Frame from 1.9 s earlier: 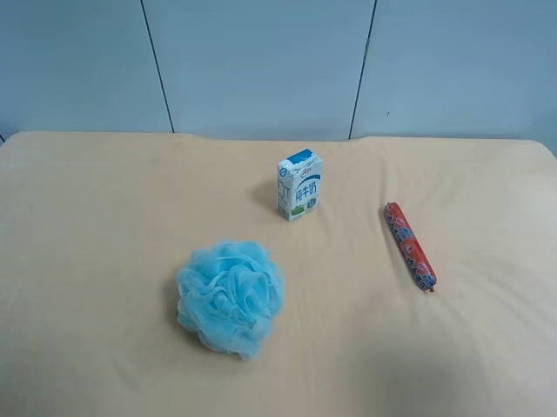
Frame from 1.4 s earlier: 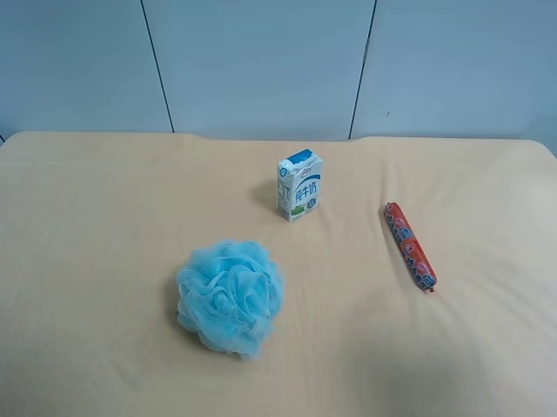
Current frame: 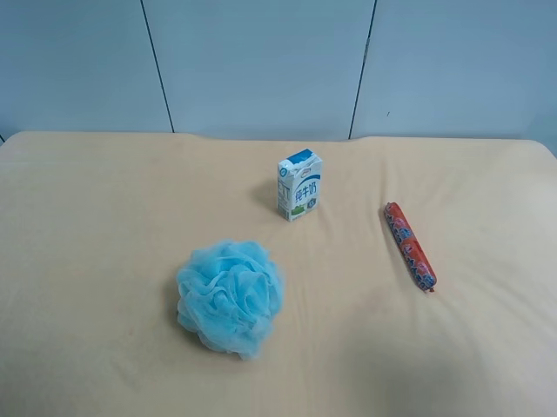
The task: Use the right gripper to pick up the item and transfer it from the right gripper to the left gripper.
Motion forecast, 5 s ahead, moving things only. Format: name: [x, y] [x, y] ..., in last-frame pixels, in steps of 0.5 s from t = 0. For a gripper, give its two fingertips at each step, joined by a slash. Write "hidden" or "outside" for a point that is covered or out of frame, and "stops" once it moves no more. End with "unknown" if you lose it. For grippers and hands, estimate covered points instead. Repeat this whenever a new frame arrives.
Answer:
right gripper: outside outside outside outside outside outside outside outside outside [453, 239]/[527, 232] [441, 247]/[511, 241]

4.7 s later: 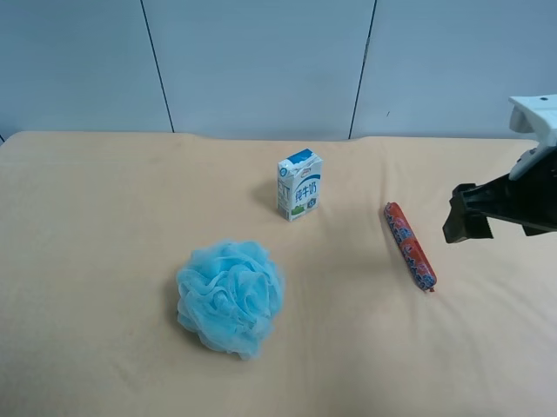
red wrapped sausage: [410, 247] [410, 247] [410, 247] [410, 247] [410, 247] [410, 247] [410, 247] [405, 232] [393, 190] [380, 148] [354, 114]
right gripper: [453, 239]/[527, 232] [435, 251]/[501, 246] [418, 264]/[475, 260] [410, 269]/[465, 264] [403, 274]/[455, 268] [403, 276]/[445, 271] [409, 277]/[436, 273] [412, 264]/[428, 259] [408, 224]/[423, 215] [404, 184]/[418, 172] [384, 154]/[398, 138]

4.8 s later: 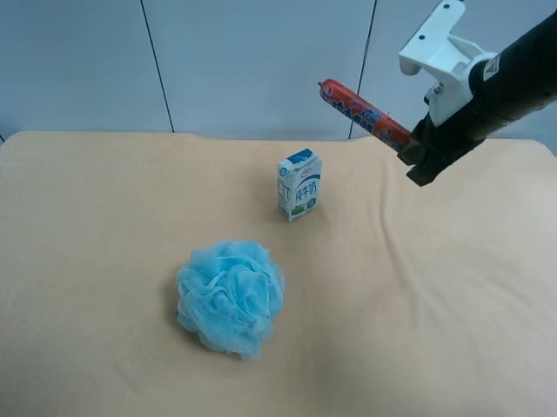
red wrapped sausage: [372, 119] [316, 105] [279, 96] [269, 96] [264, 96] [264, 96] [264, 96] [263, 94] stops
left gripper: outside outside outside outside outside outside [1, 170]/[0, 162] [39, 148]/[36, 141] [102, 110]/[96, 107] [166, 73]/[157, 72] [238, 69]/[218, 68]
right gripper: [401, 157]/[415, 142] [348, 146]/[361, 129] [312, 141]/[325, 122] [301, 142]/[314, 122] [294, 143]/[307, 123] [294, 143]/[307, 123] [294, 143]/[307, 123] [293, 142]/[307, 121] stops

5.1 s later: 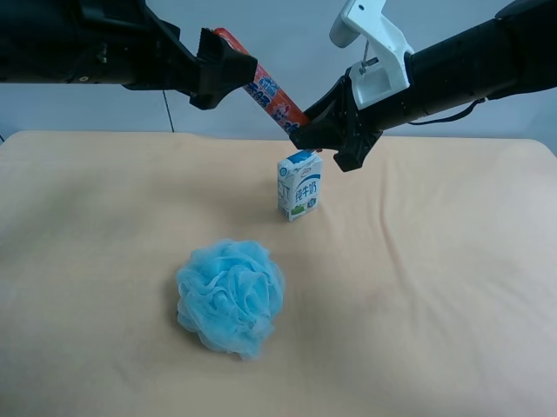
red wrapped sausage: [263, 90] [258, 83] [256, 76] [253, 69] [250, 62] [250, 54] [241, 51] [211, 45] [175, 32] [155, 47] [140, 59]
left gripper: [255, 70]/[233, 69] [276, 55]/[250, 57] [272, 43]/[247, 46] [269, 30]/[244, 35] [265, 17]/[241, 23] [259, 10]/[241, 16] [252, 10]/[237, 16] [234, 11]/[220, 17] [205, 10]/[191, 15] [190, 39]/[177, 40] [179, 61]/[167, 59]
right gripper: [292, 139]/[305, 118] [287, 135]/[301, 114] [282, 129]/[297, 107] [278, 123]/[292, 100] [273, 116]/[288, 93] [272, 110]/[287, 87] [269, 101]/[287, 76] [273, 87]/[301, 58] [320, 77]/[356, 46] [444, 107]/[470, 79] outside

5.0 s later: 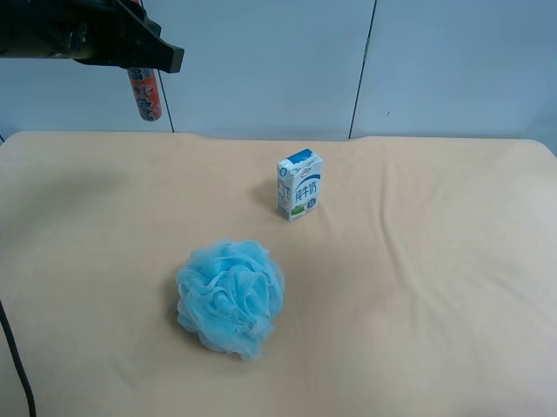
red wrapped sausage: [140, 59] [140, 59] [140, 59] [142, 63] [161, 94] [173, 129] [171, 143] [178, 158] [181, 166] [180, 167] [204, 178]
left gripper: [179, 61]/[167, 59] [179, 61]/[167, 59] [179, 61]/[167, 59] [182, 66]/[170, 63] [201, 100]/[189, 94] [212, 133]/[200, 125] [208, 143]/[196, 135] [213, 156]/[201, 147] [215, 163]/[203, 153] [214, 163]/[203, 154] [214, 163]/[204, 146]

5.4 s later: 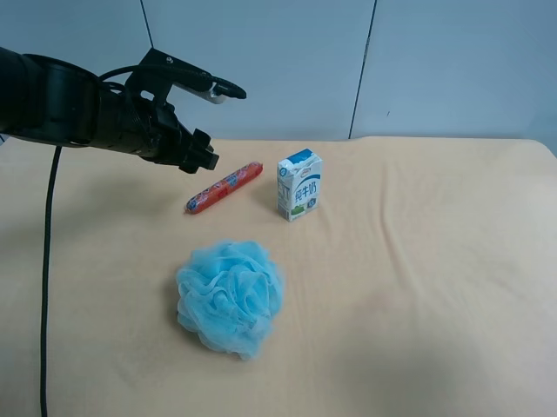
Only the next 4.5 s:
left gripper: [214, 162]/[205, 139] [194, 164]/[195, 139] [174, 165]/[184, 140] [183, 167]/[194, 142] [196, 147]/[204, 120] [205, 120]/[210, 90] [191, 90]/[198, 49] [190, 38]/[187, 8] [194, 46]/[152, 22] [150, 102]/[67, 68]

